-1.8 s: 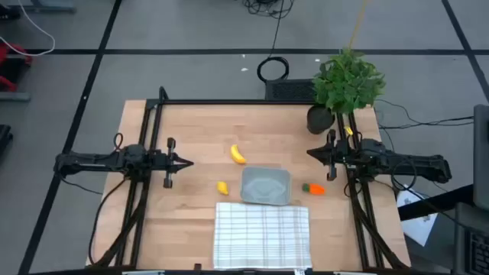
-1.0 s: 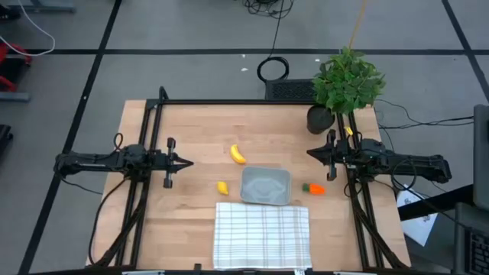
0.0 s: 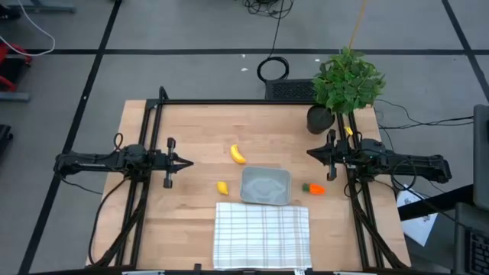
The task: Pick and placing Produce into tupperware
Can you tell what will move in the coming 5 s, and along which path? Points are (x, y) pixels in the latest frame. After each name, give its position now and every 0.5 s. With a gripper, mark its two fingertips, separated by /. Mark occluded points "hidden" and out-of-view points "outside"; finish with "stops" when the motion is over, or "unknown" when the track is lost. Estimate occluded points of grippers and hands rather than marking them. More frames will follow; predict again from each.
robot's left gripper: (193, 163)/(193, 165) (193, 163)/(193, 165) (193, 163)/(193, 165) (193, 163)/(193, 165) (193, 163)/(193, 165) (193, 163)/(193, 165) (193, 163)/(193, 165) (193, 162)/(193, 163) (190, 149)/(190, 150) (195, 142)/(195, 143) (211, 132)/(211, 132)

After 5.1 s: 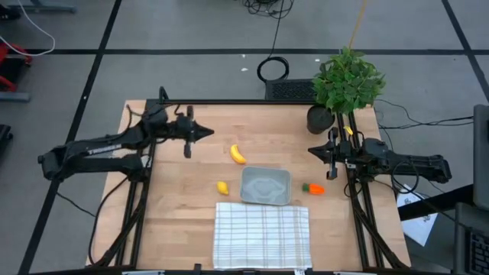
robot's left gripper: (215, 132)/(215, 132) (229, 128)/(229, 128) (234, 129)/(234, 130) (235, 144)/(234, 144) (238, 148)/(237, 149) (240, 147)/(233, 156) (242, 151)/(233, 161) (242, 151)/(233, 161) (242, 152)/(233, 161) (240, 153)/(233, 161) (238, 155)/(233, 160)

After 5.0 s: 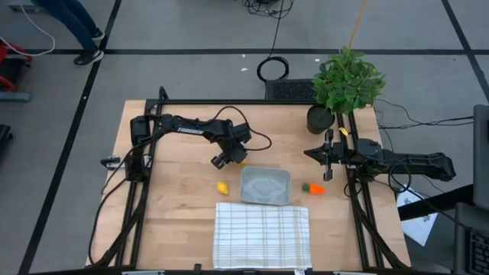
yellow toy banana: (237, 155) hidden hidden (248, 134) (250, 142) (252, 150) (258, 161) (263, 172) (265, 182) (265, 186) (264, 187)
robot's left gripper: (238, 155)/(233, 160) (238, 144)/(234, 149) (241, 138)/(237, 144) (250, 130)/(249, 137) (252, 139)/(250, 146) (254, 148)/(251, 155) (261, 163)/(258, 171) (268, 170)/(266, 178) (267, 183)/(265, 191) (266, 181)/(264, 189) (265, 188)/(263, 195)

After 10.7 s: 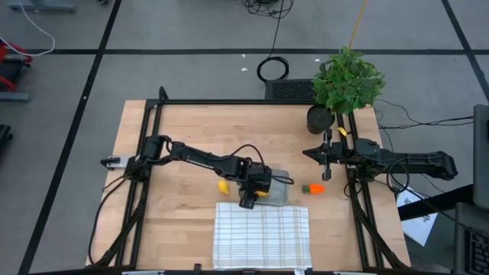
robot's left gripper: (261, 187)/(258, 198) (265, 182)/(261, 193) (262, 178)/(262, 179) (249, 149)/(249, 149) (232, 144)/(232, 144) (210, 144)/(210, 144) (204, 152)/(204, 152) stops
robot's right gripper: (303, 152)/(303, 152) (303, 152)/(303, 152) (303, 152)/(303, 152) (303, 152)/(303, 152) (303, 152)/(303, 152) (303, 152)/(303, 152) (302, 153)/(302, 153) (302, 158)/(302, 158) (305, 161)/(305, 161) (312, 177)/(312, 177) (315, 186)/(315, 186)

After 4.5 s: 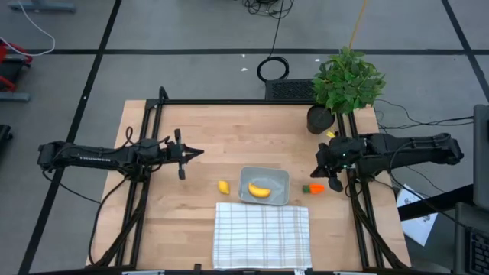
robot's right gripper: (312, 177)/(312, 177) (315, 186)/(315, 186) (316, 187)/(316, 186) (316, 190)/(315, 183) (316, 191)/(315, 182) (314, 194)/(314, 182) (312, 195)/(312, 184) (312, 194)/(312, 185) (309, 194)/(309, 188) (308, 196)/(308, 189) (305, 193)/(304, 186)

